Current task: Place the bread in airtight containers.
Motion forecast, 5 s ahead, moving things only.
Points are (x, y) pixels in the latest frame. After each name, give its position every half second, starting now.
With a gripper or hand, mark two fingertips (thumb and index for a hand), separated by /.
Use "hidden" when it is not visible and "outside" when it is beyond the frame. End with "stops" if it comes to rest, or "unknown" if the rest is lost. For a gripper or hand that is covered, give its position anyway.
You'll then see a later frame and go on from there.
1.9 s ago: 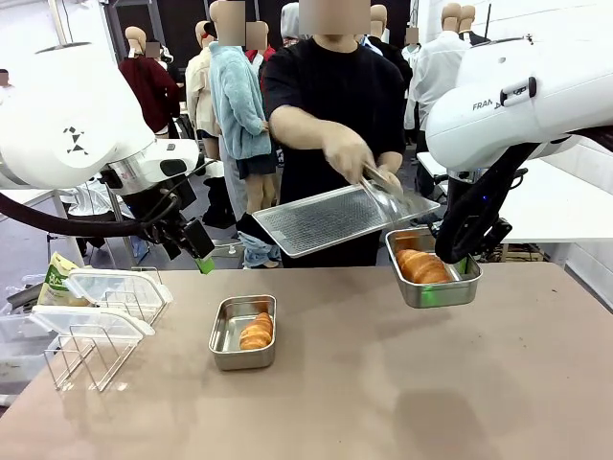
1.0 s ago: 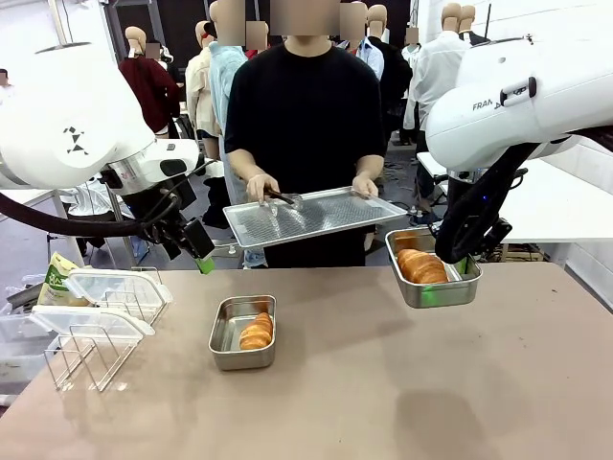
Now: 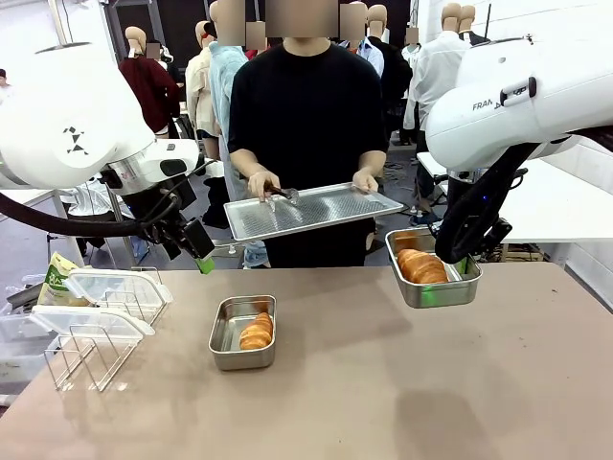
stainless steel container: (434, 267) (435, 283) (431, 303) (429, 320) (428, 327) stops
golden croissant: (422, 267) (423, 283) (421, 305) (419, 322) (417, 328) stops
perforated metal tray: (312, 211) (315, 211) (316, 211) (315, 212) (314, 211) (313, 210) (314, 210) (315, 210) (315, 210) (316, 210) (335, 207)
metal tongs: (278, 195) (281, 195) (283, 196) (282, 196) (281, 196) (281, 196) (281, 195) (282, 195) (282, 195) (282, 195) (299, 193)
hand on the left: (278, 188)/(263, 199) (283, 188)/(267, 199) (284, 188)/(268, 200) (284, 189)/(267, 200) (284, 189)/(267, 200) (284, 188)/(266, 200) (284, 188)/(267, 199) (284, 188)/(267, 199) (284, 188)/(267, 199) (285, 188)/(268, 199) (296, 187)/(282, 198)
hand on the right: (369, 190)/(360, 195) (372, 190)/(364, 195) (373, 190)/(364, 195) (372, 190)/(363, 195) (371, 190)/(363, 195) (371, 189)/(363, 194) (372, 189)/(364, 194) (373, 189)/(364, 194) (373, 189)/(364, 194) (373, 189)/(365, 194) (383, 184)/(374, 189)
robot's right gripper: (464, 271)/(463, 271) (466, 281)/(464, 281) (456, 309)/(454, 309) (456, 328)/(455, 328) (452, 333)/(451, 333) (460, 330)/(441, 329) (470, 321)/(430, 320) (472, 323)/(429, 322) (472, 321)/(430, 320) (472, 321)/(430, 320) (475, 303)/(433, 302)

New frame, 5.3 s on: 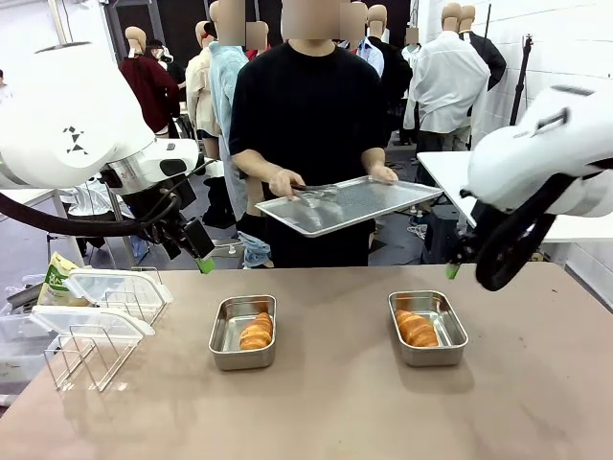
perforated metal tray: (349, 204) (429, 183) (480, 180) (492, 187) (494, 191) (497, 195) stops
metal tongs: (311, 192) (395, 184) (459, 183) hidden hidden hidden hidden hidden hidden hidden hidden
hand on the left: (305, 186)/(292, 197) (380, 182)/(372, 192) (446, 185)/(440, 194) (442, 201)/(436, 211) (400, 223)/(391, 234) (359, 245)/(346, 258) (301, 261)/(286, 271) (269, 263)/(259, 271) (247, 265)/(240, 272) (261, 264)/(254, 271) (259, 263)/(252, 270)
hand on the right: (391, 181)/(381, 186) (418, 163)/(407, 170) (448, 163)/(437, 170) (451, 176)/(443, 182) (430, 190)/(430, 197) (410, 204)/(417, 212) (372, 228)/(378, 236) (367, 245)/(373, 253) (364, 258)/(369, 265) (367, 257)/(372, 264) (374, 259)/(378, 266)
robot's left gripper: (207, 272)/(178, 258) (207, 272)/(178, 258) (207, 272)/(178, 258) (207, 272)/(178, 258) (192, 277)/(169, 258) (53, 274)/(77, 242) (48, 271)/(84, 240) (63, 300)/(96, 267) (55, 299)/(90, 266) stops
robot's right gripper: (493, 275)/(451, 274) (515, 248)/(474, 247) stops

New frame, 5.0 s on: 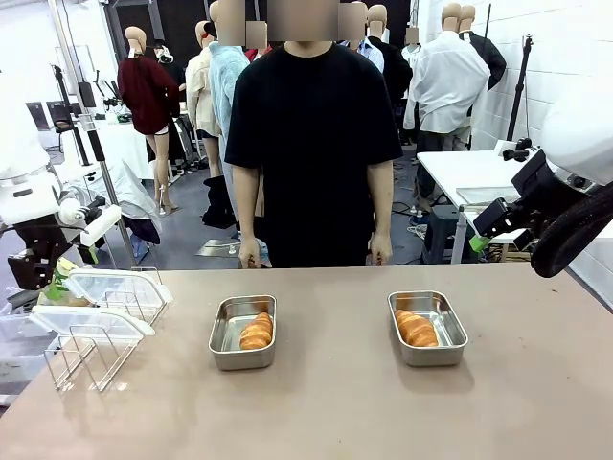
clear plastic lid: (92, 324) (92, 324) (92, 324) (92, 324) (92, 324) (93, 322) (93, 321) (92, 321) (83, 309) (72, 291) (56, 266)
robot's left gripper: (55, 300)/(90, 267) (51, 326)/(90, 293) (59, 326)/(95, 293) (66, 328)/(100, 296) (69, 329)/(100, 299) (77, 332)/(98, 312) (86, 319)/(91, 315) (87, 318)/(89, 316) (87, 313)/(89, 311) (58, 286)/(61, 283) (42, 263)/(45, 260)

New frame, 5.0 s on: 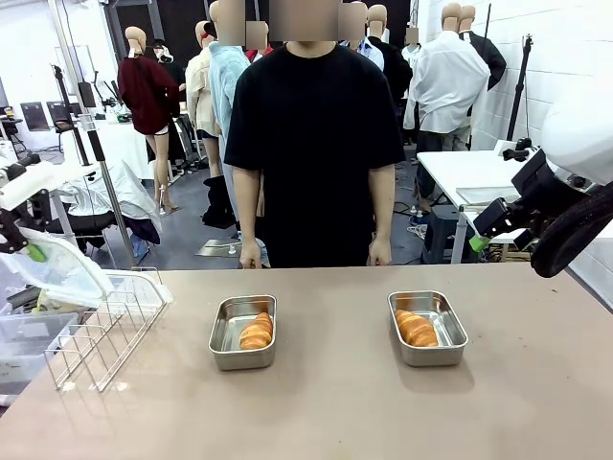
clear plastic lid: (56, 266) (124, 218) (221, 170) (268, 162) stops
hand on the left: (260, 264)/(253, 271) (260, 264)/(253, 271) (261, 265)/(254, 272) (262, 265)/(255, 272) (262, 265)/(255, 272) (262, 265)/(255, 272) (265, 220)/(256, 230) (251, 160)/(240, 172) stops
hand on the right: (372, 260)/(376, 267) (371, 260)/(375, 267) (371, 260)/(375, 267) (371, 260)/(376, 267) (371, 260)/(376, 267) (372, 260)/(376, 267) (341, 229)/(345, 239) (296, 166)/(292, 183) stops
robot's left gripper: (42, 263)/(45, 260) (108, 213)/(111, 210) (216, 166)/(218, 163) (258, 157)/(260, 154) stops

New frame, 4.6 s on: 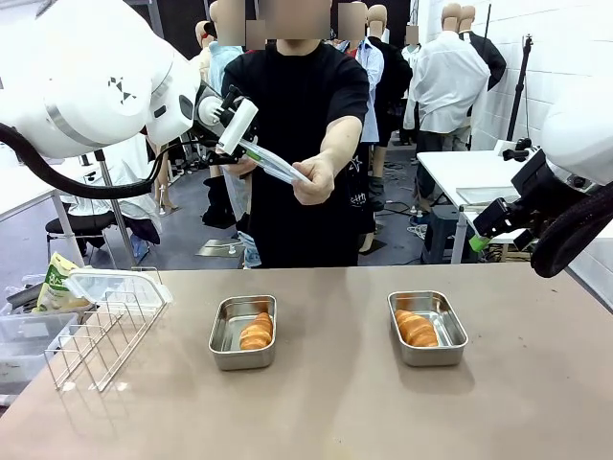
clear plastic lid: (273, 163) (272, 163) (272, 164) (273, 165) (274, 167) (274, 167) (274, 167) (271, 167) (258, 234) (246, 301) (243, 318)
hand on the left: (251, 159)/(239, 172) (250, 159)/(239, 172) (255, 151)/(242, 173) (259, 149)/(245, 175) (260, 149)/(246, 176) (260, 149)/(246, 176) (261, 149)/(246, 176) (239, 149)/(236, 172) (228, 220)/(220, 238) (218, 291)/(203, 303) (216, 309)/(199, 319)
hand on the right: (294, 165)/(292, 182) (293, 165)/(292, 182) (295, 167)/(296, 184) (298, 169)/(299, 186) (301, 170)/(301, 187) (300, 171)/(301, 187) (301, 170)/(302, 187) (295, 169)/(302, 186) (285, 231)/(295, 249) (276, 293)/(289, 311) (273, 309)/(288, 327)
robot's left gripper: (258, 160)/(260, 157) (258, 160)/(260, 157) (254, 166)/(263, 152) (246, 171)/(266, 139) (243, 169)/(269, 130) (243, 170)/(269, 130) (243, 170)/(269, 130) (243, 170)/(269, 130) (243, 170)/(269, 130) (186, 189)/(216, 152) (100, 240)/(133, 206)

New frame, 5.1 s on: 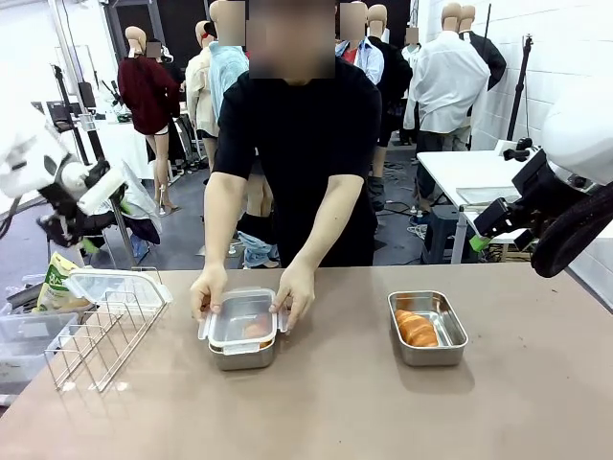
hand on the left: (216, 310)/(199, 320) (220, 311)/(200, 322) (221, 311)/(206, 323) (220, 312)/(211, 323) (238, 284)/(237, 300) (244, 274)/(246, 291) (242, 266)/(239, 277) (247, 264)/(240, 270) (263, 264)/(255, 271) stops
hand on the right: (273, 310)/(288, 328) (272, 313)/(287, 338) (272, 313)/(283, 333) (272, 315)/(282, 334) (240, 328)/(248, 354) (224, 334)/(235, 362) (320, 274)/(332, 284) (370, 247)/(380, 252) (367, 256)/(374, 263) (378, 259)/(383, 265) (375, 258)/(380, 265)
robot's left gripper: (93, 256)/(126, 223) (88, 281)/(120, 251) (82, 264)/(114, 235) (87, 267)/(119, 238) (86, 267)/(118, 239) (86, 267)/(118, 239) (86, 267)/(118, 239) (86, 267)/(118, 239) (86, 267)/(118, 238) (87, 277)/(121, 250) (92, 291)/(124, 265)

